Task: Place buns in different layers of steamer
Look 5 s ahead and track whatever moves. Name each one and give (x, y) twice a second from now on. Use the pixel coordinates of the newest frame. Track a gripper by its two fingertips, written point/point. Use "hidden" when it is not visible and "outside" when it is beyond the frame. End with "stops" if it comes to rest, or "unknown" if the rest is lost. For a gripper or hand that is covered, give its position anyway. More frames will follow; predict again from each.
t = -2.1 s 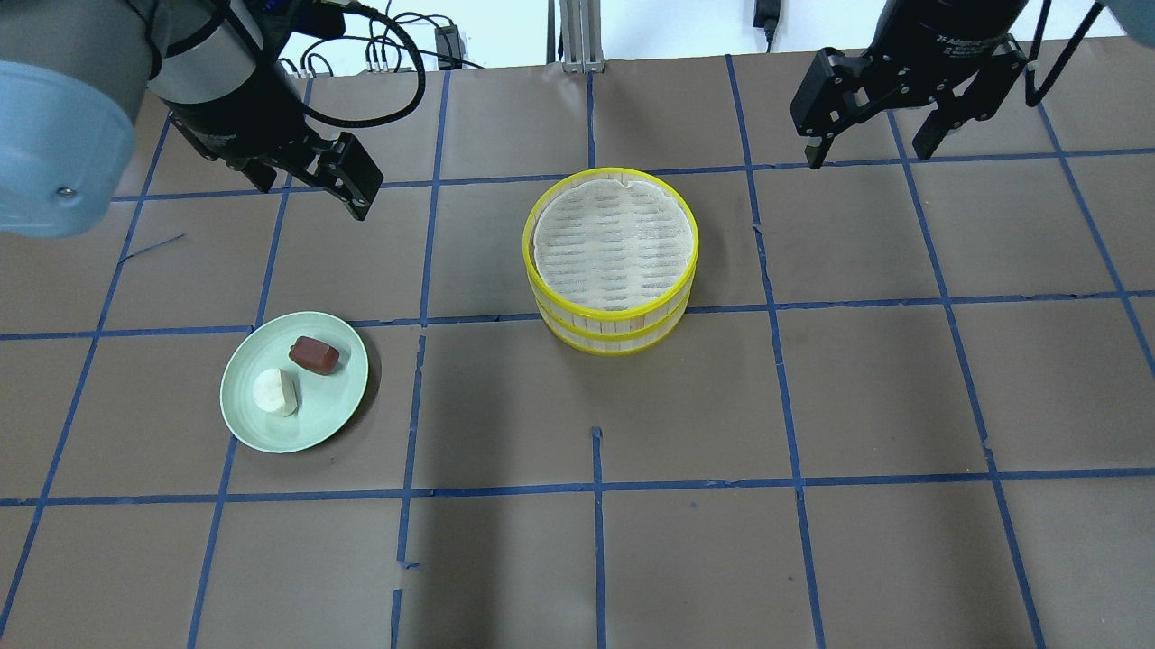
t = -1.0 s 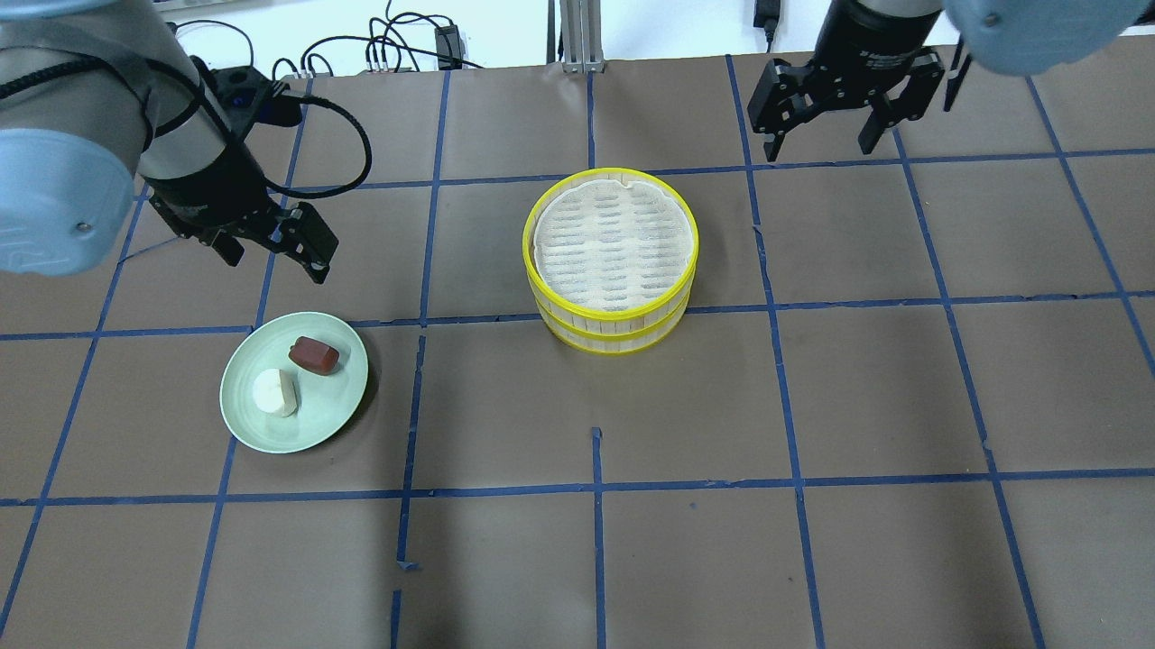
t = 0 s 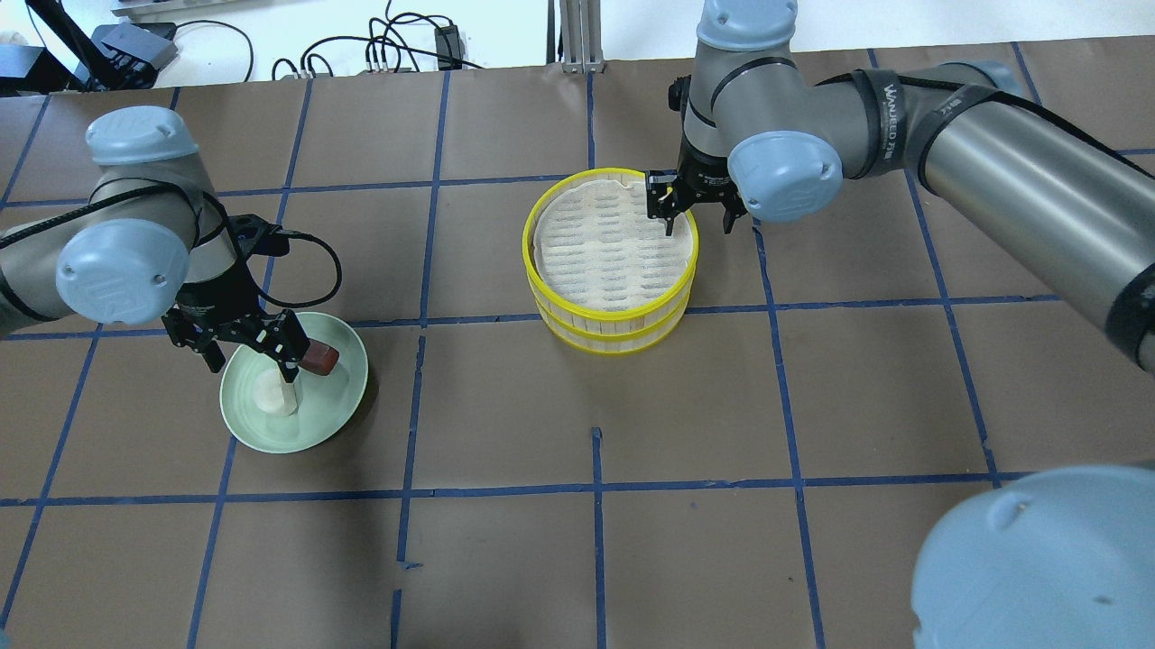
white bun: (274, 391) (274, 391) (274, 391) (273, 356) (277, 318) (346, 268) (485, 233) (598, 236) (659, 258) hidden hidden
yellow-rimmed steamer layer: (612, 249) (612, 247) (648, 247) (799, 239) (911, 234) (917, 236) (917, 235) (911, 231) (858, 221) (721, 209) (655, 223)
robot's left gripper: (223, 371)/(290, 379) (245, 378)/(308, 386) (245, 408)/(306, 413) (253, 403)/(287, 406) (255, 327)/(263, 328) (343, 273)/(351, 272) (506, 234)/(512, 232) (568, 242)/(596, 228) (493, 229)/(559, 218) (302, 252)/(370, 264) (247, 326)/(310, 337)
robot's right gripper: (666, 228)/(726, 226) (692, 241)/(700, 241) (739, 229)/(746, 228) (919, 195)/(925, 194) (991, 200)/(996, 198) (991, 202)/(996, 200) (991, 201)/(996, 199) (990, 198)/(996, 197) (959, 187)/(965, 185) (797, 189)/(804, 188) (707, 214)/(713, 214)

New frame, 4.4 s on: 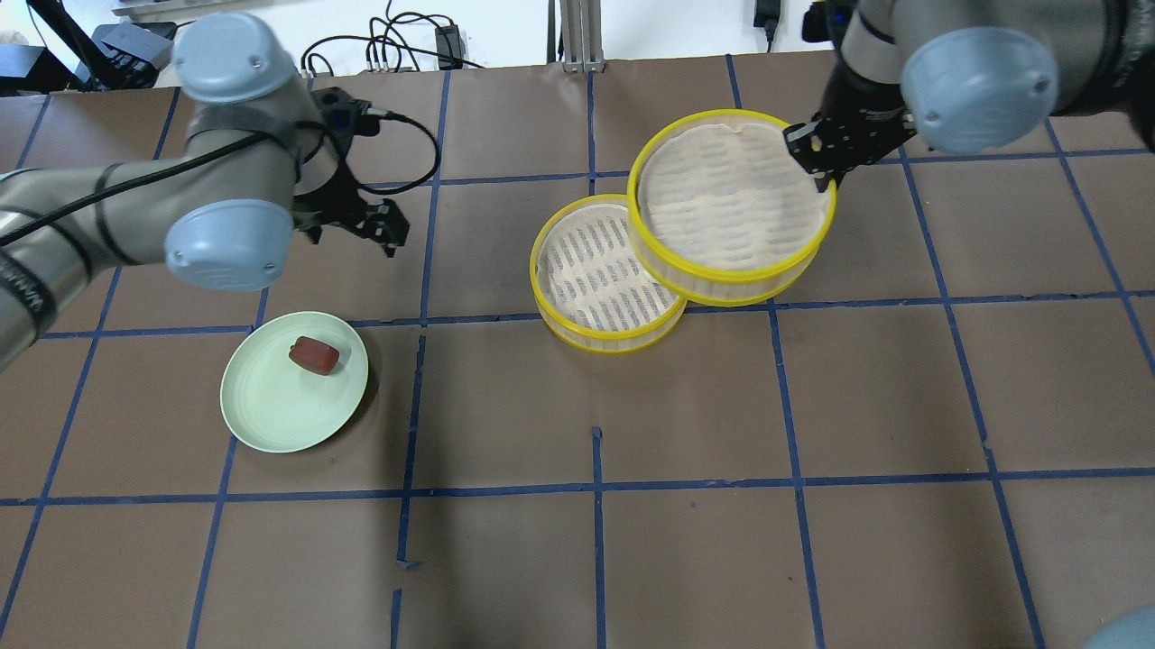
brown bun: (314, 355) (314, 355) (314, 355) (313, 355) (311, 343) (306, 298) (365, 262) (434, 228) (524, 211) (619, 224) (673, 238)
yellow-rimmed steamer layer: (731, 207) (665, 221) (615, 233) (611, 239) (610, 240) stops
robot's left gripper: (326, 241)/(394, 252) (246, 320)/(310, 330) (262, 350)/(321, 359) (287, 363)/(333, 368) (300, 350)/(310, 351) (297, 295)/(307, 297) (362, 251)/(371, 251) (414, 228)/(423, 226) (546, 217)/(553, 215) (575, 225)/(617, 212) (536, 211)/(605, 197)
robot's right gripper: (823, 185)/(830, 184) (710, 212)/(716, 211) (698, 224)/(704, 223) (694, 233)/(700, 233) (692, 237)/(698, 237) (693, 240)/(699, 240) (692, 245)/(701, 245) (688, 232)/(715, 232) (756, 188)/(807, 185) (795, 188)/(885, 182) (793, 192)/(891, 186)

